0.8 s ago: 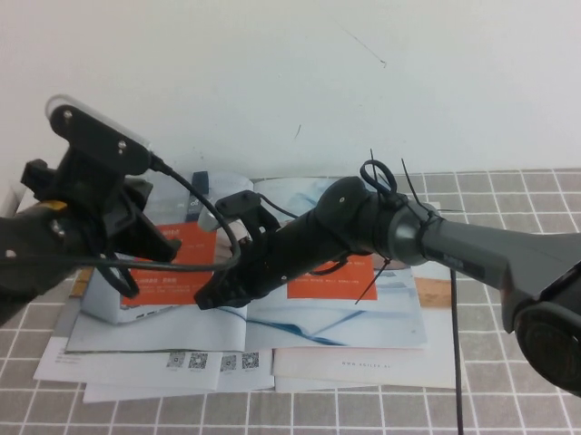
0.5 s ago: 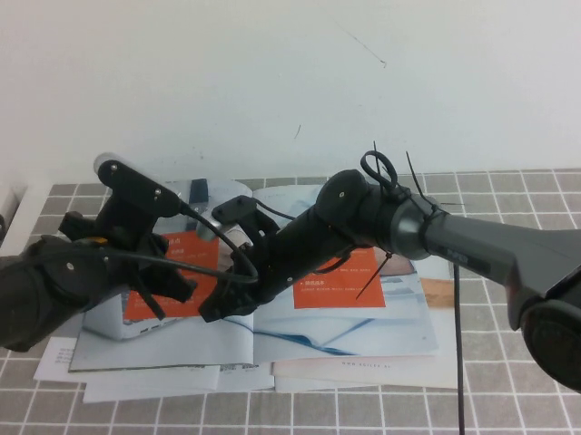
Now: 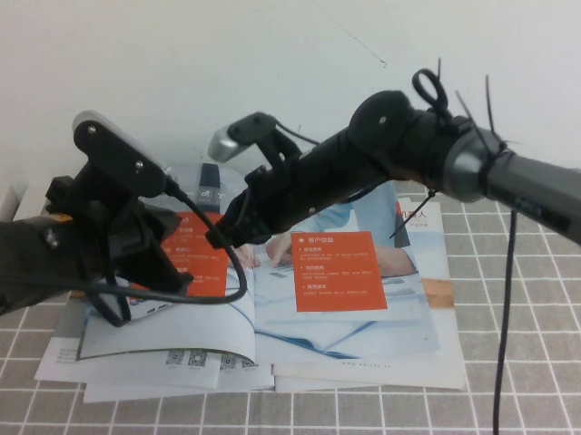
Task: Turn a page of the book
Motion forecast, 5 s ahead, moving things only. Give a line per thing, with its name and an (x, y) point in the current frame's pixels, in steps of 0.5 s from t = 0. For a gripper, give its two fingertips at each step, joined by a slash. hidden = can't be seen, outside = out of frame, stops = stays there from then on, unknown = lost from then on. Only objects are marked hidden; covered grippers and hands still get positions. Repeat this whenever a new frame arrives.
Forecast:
robot's left gripper: (178, 216)/(178, 217) (136, 234)/(137, 234) (72, 353)/(72, 353) outside (22, 401)/(23, 401) (34, 419)/(34, 419) outside outside stops
robot's right gripper: (212, 239)/(212, 239) (393, 90)/(393, 90) outside outside outside outside outside outside outside outside outside

